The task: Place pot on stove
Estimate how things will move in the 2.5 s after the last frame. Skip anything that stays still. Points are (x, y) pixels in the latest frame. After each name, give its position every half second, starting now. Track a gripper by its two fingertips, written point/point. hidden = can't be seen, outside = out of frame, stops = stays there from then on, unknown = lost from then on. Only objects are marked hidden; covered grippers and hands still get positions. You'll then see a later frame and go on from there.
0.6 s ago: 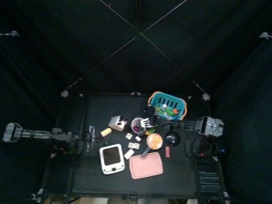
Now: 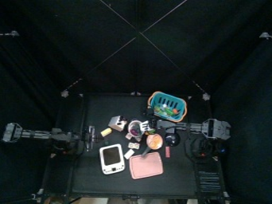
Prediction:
small pot with toy vegetables: (136, 129) (128, 146) (121, 150) (113, 154) (111, 154) (111, 155)
robot's left gripper: (107, 140)/(107, 140) (106, 135)/(106, 135) (104, 127)/(104, 127) stops
robot's right gripper: (142, 127)/(142, 127) (134, 140)/(135, 140) (126, 145)/(127, 145) (119, 148)/(119, 148) (116, 149)/(116, 149) (116, 151)/(116, 150)

